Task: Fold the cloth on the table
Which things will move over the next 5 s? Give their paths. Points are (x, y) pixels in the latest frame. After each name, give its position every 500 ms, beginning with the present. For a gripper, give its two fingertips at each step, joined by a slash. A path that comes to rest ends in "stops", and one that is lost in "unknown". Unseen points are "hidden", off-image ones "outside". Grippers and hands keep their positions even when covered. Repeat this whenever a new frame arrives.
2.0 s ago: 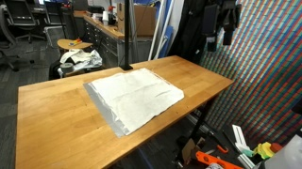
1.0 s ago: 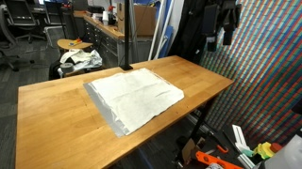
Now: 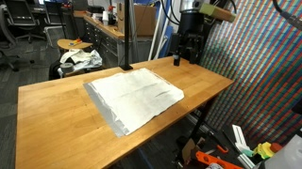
gripper: (192, 64)/(178, 66) (184, 74)/(170, 76) (187, 82)/(174, 83) (187, 89)/(175, 89) (185, 91)/(172, 90) (184, 91)/(172, 90) (181, 93)/(173, 93) (178, 94)/(177, 94) (177, 93)/(175, 93) (173, 91)/(171, 91) (166, 91)/(164, 92)

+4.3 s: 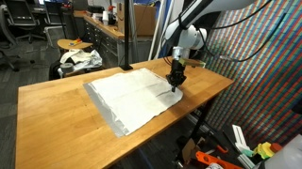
white cloth: (135, 98) (134, 98) (133, 98) (132, 98) (131, 99) (130, 100) (129, 100) stops
gripper: (175, 92)/(174, 92) (169, 91)/(168, 91) (163, 91)/(161, 91) (159, 93)/(157, 93) (154, 95)/(152, 95) (148, 97)/(146, 97) (143, 96)/(141, 97) (140, 93)/(138, 93) (134, 100)/(132, 100) (133, 105)/(131, 106) (133, 111)/(131, 112)

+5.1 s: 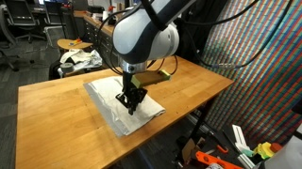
gripper: (133, 113)/(131, 114) (132, 119)/(128, 121) (134, 103)/(120, 108) (142, 70)/(124, 68) (147, 68)/(132, 65) (150, 71)/(136, 68) (157, 74)/(143, 71) (159, 79)/(146, 77) (154, 85)/(140, 83) (149, 90)/(137, 87) (142, 90)/(139, 89)

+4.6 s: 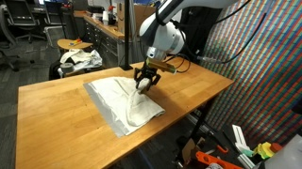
gripper: (147, 90)/(137, 88) (141, 90)/(139, 89) (138, 85)/(136, 85) (130, 82)/(128, 81) (124, 87)/(121, 87) (139, 97)/(129, 98) (155, 103)/(144, 107) (153, 107)/(142, 110) (149, 109)/(143, 112) (149, 110)/(149, 111) (156, 112)/(155, 112)

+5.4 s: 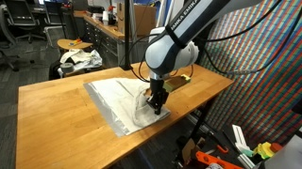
gripper: (158, 113)/(157, 114) (158, 111)/(157, 111) (153, 91)/(151, 91) (146, 70)/(140, 70) (147, 69)/(133, 68) (152, 72)/(138, 72) (154, 78)/(142, 78) (151, 81)/(146, 81) (148, 80)/(146, 80) (140, 73)/(137, 73) (128, 73)/(126, 73)

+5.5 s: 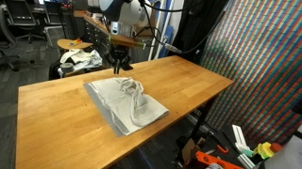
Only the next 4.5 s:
gripper: (118, 74)/(115, 73) (116, 77)/(109, 77) (128, 79)/(113, 84) (127, 82)/(111, 87) (126, 79)/(111, 84) (133, 78)/(118, 82) (133, 81)/(124, 85) (129, 82)/(128, 83) (128, 77)/(126, 78) (122, 76)/(120, 76)

